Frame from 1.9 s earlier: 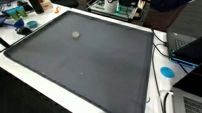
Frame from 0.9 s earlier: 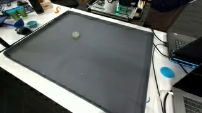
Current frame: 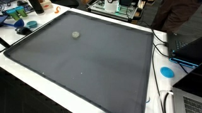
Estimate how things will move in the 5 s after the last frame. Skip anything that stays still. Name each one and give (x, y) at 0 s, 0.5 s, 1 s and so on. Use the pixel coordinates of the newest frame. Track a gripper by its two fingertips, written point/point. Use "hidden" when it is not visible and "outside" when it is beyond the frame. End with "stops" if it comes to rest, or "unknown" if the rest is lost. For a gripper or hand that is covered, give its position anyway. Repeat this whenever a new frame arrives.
wooden hand roller: hidden hidden hidden hidden (77, 4) (76, 8) (75, 13) (75, 16) (77, 17) stops
gripper: outside outside outside outside outside outside outside/(81, 1) outside/(83, 6) (78, 1)/(86, 9) (80, 2)/(87, 10) (80, 2)/(87, 10)

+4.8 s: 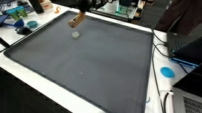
wooden hand roller: (78, 19) (77, 18) (77, 18) (76, 17) (73, 16) (70, 15) (69, 14) (68, 17) (68, 20) (68, 24) (67, 26)
gripper: (80, 2)/(87, 10) (80, 1)/(87, 9) (78, 0)/(86, 8) outside/(84, 6) outside/(79, 2) outside outside outside (58, 4)/(60, 1) (60, 9)/(62, 6) (60, 12)/(61, 9)

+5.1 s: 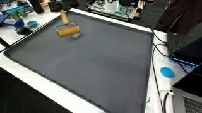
wooden hand roller: (67, 26) (66, 27) (64, 28) (66, 27) (68, 27) (70, 25) (73, 20) (76, 16) (78, 9) (80, 3) (81, 1)
gripper: (60, 12)/(61, 9) (59, 13)/(61, 10) (58, 13)/(59, 11) (58, 13)/(60, 11) (60, 13)/(62, 11) (63, 11)/(66, 10) (66, 6)/(69, 6) outside outside outside outside

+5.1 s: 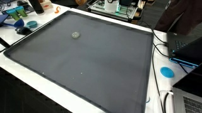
wooden hand roller: (81, 0) (81, 1) (82, 8) (81, 20) (79, 27) (77, 30) (78, 30) (77, 31) (76, 31) (75, 32) (74, 32)
gripper: outside outside outside (75, 3)/(84, 5) (74, 12)/(82, 14) (72, 16)/(80, 18) (73, 17)/(80, 19) (72, 18)/(80, 20) (72, 19)/(79, 20) (70, 19)/(78, 21) (69, 19)/(76, 21)

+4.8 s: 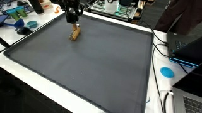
wooden hand roller: (75, 32) (74, 31) (72, 31) (71, 31) (69, 30) (64, 28) (59, 27) (63, 28) (68, 29) (73, 31) (78, 32)
translucent slime blob: hidden hidden hidden hidden hidden hidden (60, 29) (64, 30) (70, 32) (72, 34) (72, 34)
gripper: (70, 19)/(77, 21) (68, 18)/(75, 20) (66, 18)/(74, 20) (65, 18)/(72, 20) (63, 17)/(70, 20) (59, 16)/(66, 19) (54, 15)/(60, 18) (57, 16)/(64, 18) (60, 17)/(67, 18) (66, 20)/(73, 21) (69, 21)/(77, 22)

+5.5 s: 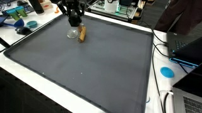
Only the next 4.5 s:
wooden hand roller: (81, 32) (80, 32) (74, 24) (71, 17) (74, 15) (75, 15) (75, 15) (74, 14) (75, 14) (77, 15)
gripper: (73, 22)/(80, 22) (73, 21)/(82, 21) (68, 9)/(77, 11) outside/(76, 1) outside outside/(84, 0) outside/(85, 2) outside/(84, 0) outside/(83, 1) outside/(85, 2)

